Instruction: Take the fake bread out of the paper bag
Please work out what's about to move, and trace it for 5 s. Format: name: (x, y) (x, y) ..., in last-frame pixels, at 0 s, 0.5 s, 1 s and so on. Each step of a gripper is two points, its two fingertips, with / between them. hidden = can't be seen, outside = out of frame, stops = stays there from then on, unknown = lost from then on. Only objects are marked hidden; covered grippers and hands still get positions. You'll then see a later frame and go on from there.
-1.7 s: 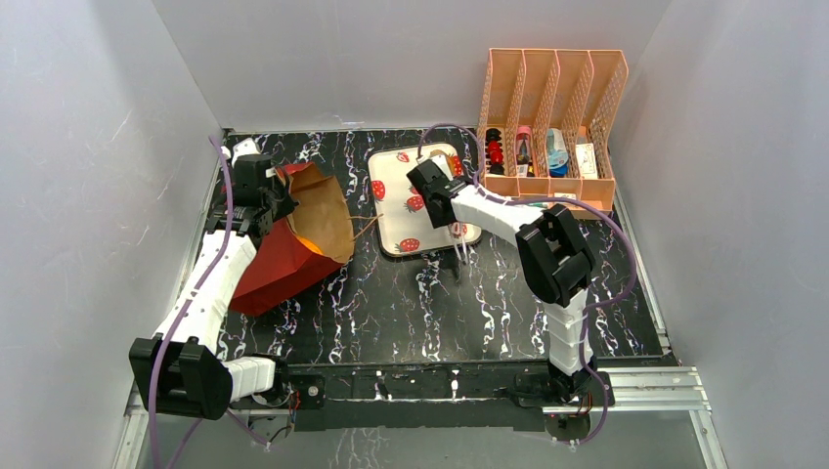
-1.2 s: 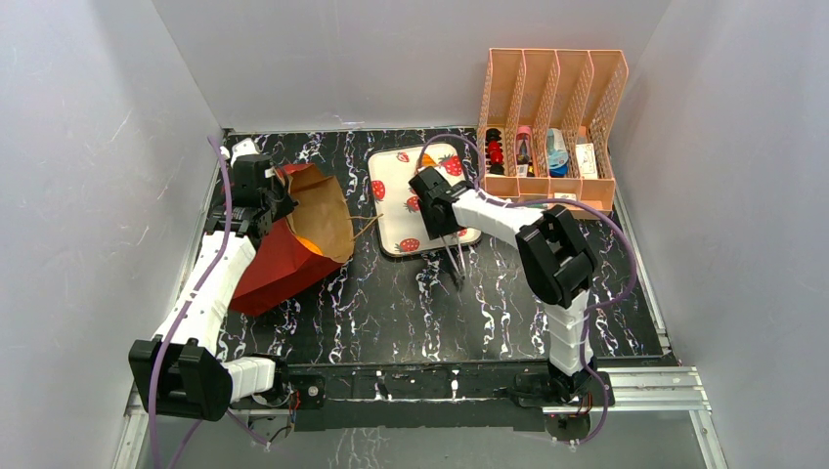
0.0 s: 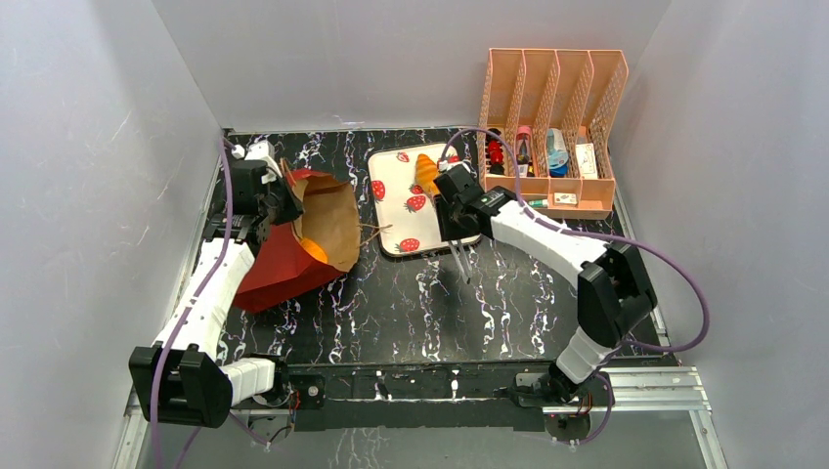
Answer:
red paper bag: (298, 242) (301, 241) (303, 239) (306, 237) (308, 236) (308, 235) (307, 234) (305, 231) (305, 229) (309, 231) (313, 234)
long orange fake bread: (310, 251) (312, 252) (315, 253) (317, 254) (320, 255) (320, 255) (320, 253) (319, 251) (319, 250) (324, 247) (327, 245)
metal tongs: (449, 233) (428, 249) (406, 266) (384, 282) (364, 296) (362, 294) (354, 292) (349, 290) (349, 288) (365, 282) (382, 275)
robot's left gripper: (300, 204)/(300, 204) (322, 208)/(322, 208) (325, 212)/(325, 212) stops
robot's right gripper: (445, 236)/(454, 234) (411, 258)/(418, 255) (382, 276)/(388, 272) (367, 292)/(376, 287) (359, 298)/(369, 294) (361, 298)/(372, 294) (356, 294)/(366, 290) (347, 295)/(357, 293) (341, 291)/(351, 290) (352, 286)/(361, 285) (373, 279)/(381, 278)

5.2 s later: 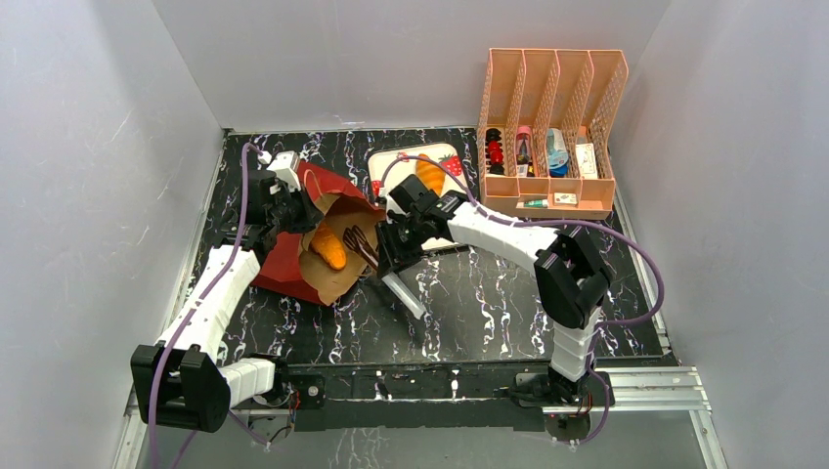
metal tongs: (385, 272) (377, 275) (370, 278) (365, 282) (364, 287) (363, 291) (365, 293) (366, 293) (366, 292) (369, 288) (374, 283)
robot's right gripper: (379, 276)/(386, 274) (371, 274)/(379, 272) (364, 276)/(375, 274) (361, 288)/(374, 283) (353, 290)/(368, 284) (358, 303)/(374, 290) (365, 311)/(387, 288) (368, 304)/(376, 296) (369, 301)/(374, 296) (377, 300)/(383, 293) (380, 294)/(388, 287)

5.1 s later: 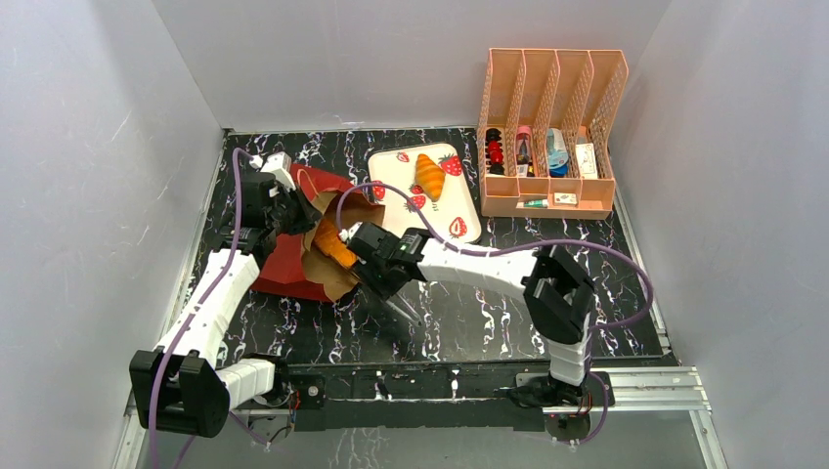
long orange fake bread: (334, 244) (337, 240) (351, 233) (369, 228) (411, 208) (406, 199) (400, 184) stops
metal tongs: (376, 281) (379, 274) (387, 260) (400, 253) (435, 237) (426, 236) (418, 232) (416, 232) (416, 232) (416, 233) (419, 238)
robot's right gripper: (380, 296)/(388, 289) (383, 285)/(391, 278) (393, 274)/(401, 268) (402, 263)/(411, 257) (419, 245)/(429, 240) (443, 251)/(454, 246) (427, 249)/(436, 246) (416, 245)/(427, 242) (409, 248)/(428, 243) stops

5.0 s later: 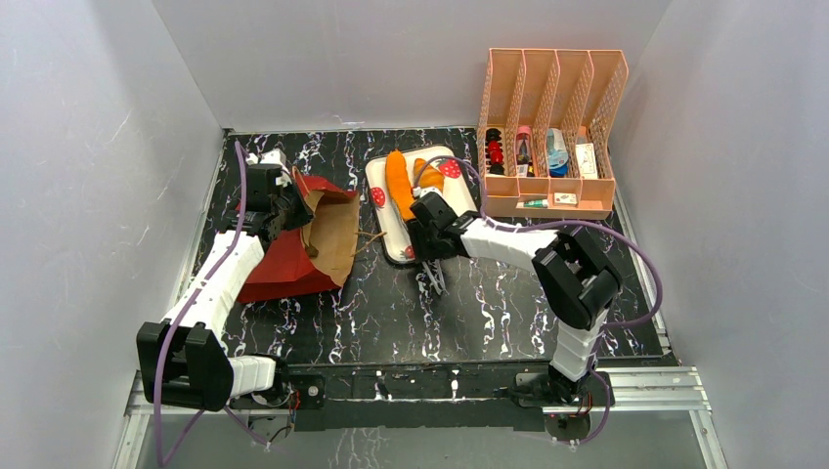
metal tongs: (420, 238) (423, 249) (424, 251) (426, 253) (432, 258) (433, 268) (430, 287) (423, 297) (412, 285) (402, 273) (390, 280)
robot's left gripper: (312, 214)/(312, 214) (313, 213)/(313, 213) (313, 213)/(313, 213) (314, 214)/(314, 214) (315, 213)/(315, 213) (314, 212)/(314, 212) (317, 214)/(317, 214) (321, 222)/(321, 222) (323, 225)/(323, 225) (331, 225)/(331, 225) (334, 225)/(334, 225)
robot's right gripper: (418, 256)/(433, 251) (425, 265)/(441, 261) (430, 281)/(448, 276) (430, 277)/(439, 274) (438, 285)/(448, 282) (439, 295)/(451, 291) (430, 318)/(440, 313) (430, 319)/(439, 314) (423, 308)/(431, 303) (398, 304)/(405, 298) (379, 306)/(386, 301)

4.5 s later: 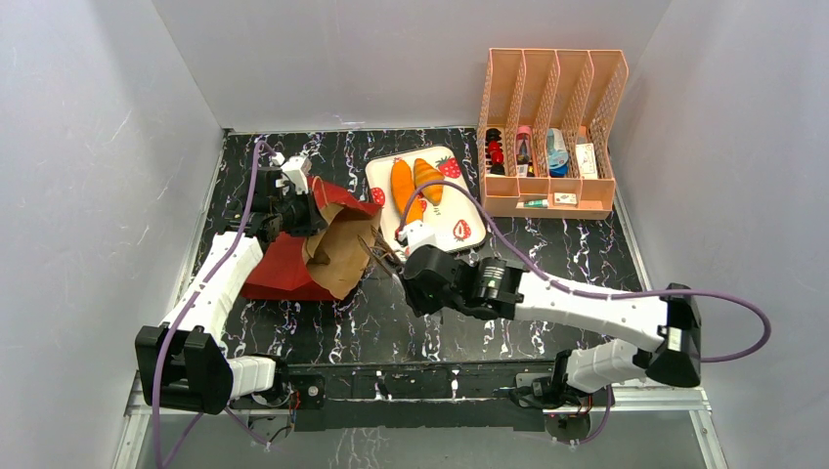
small brown fake bread: (312, 259) (311, 264) (310, 269) (310, 271) (311, 271) (312, 270) (311, 265) (313, 257) (325, 241) (334, 238) (341, 237)
metal tongs: (402, 273) (390, 280) (379, 286) (376, 289) (378, 288) (371, 294) (361, 287) (353, 278) (359, 265) (366, 264) (375, 263)
robot's right gripper: (410, 300)/(418, 295) (382, 309)/(389, 303) (377, 309)/(383, 303) (379, 310)/(386, 304) (384, 312)/(391, 306) (382, 318)/(391, 311) (372, 309)/(380, 302) (367, 301)/(375, 295) (368, 296)/(376, 290) (373, 289)/(381, 283) (381, 287)/(390, 281)

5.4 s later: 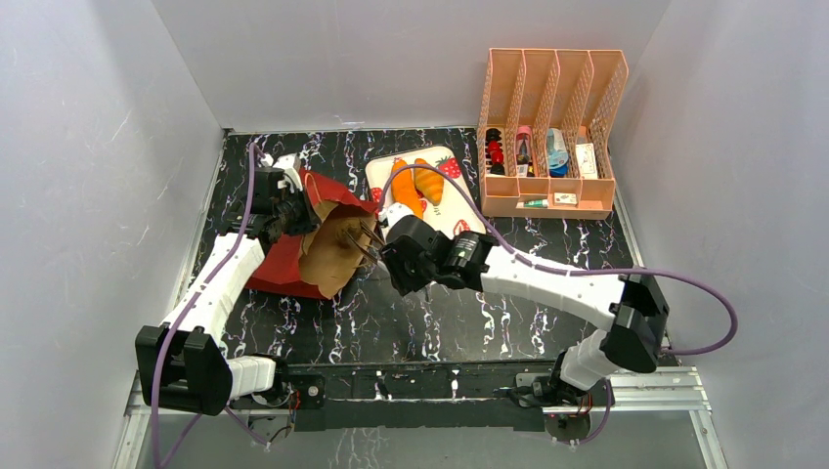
red paper bag: (310, 237) (306, 237) (304, 239) (303, 243) (302, 246) (302, 247) stops
small brown fake bread: (350, 236) (357, 237) (359, 216) (364, 193) (381, 173) (377, 164) (378, 160) (378, 154) (378, 158) (376, 179) (376, 178)
metal tongs: (387, 263) (395, 267) (394, 252) (395, 233) (409, 216) (399, 203) (398, 196) (397, 190) (399, 200) (402, 221) (402, 223)
robot's right gripper: (395, 283)/(403, 277) (405, 288)/(413, 283) (401, 276)/(410, 271) (404, 258)/(414, 253) (414, 238)/(424, 234) (401, 218)/(410, 215) (401, 210)/(409, 207) (396, 201)/(404, 198) (406, 223)/(414, 220) (407, 239)/(415, 236) (411, 243)/(419, 240)

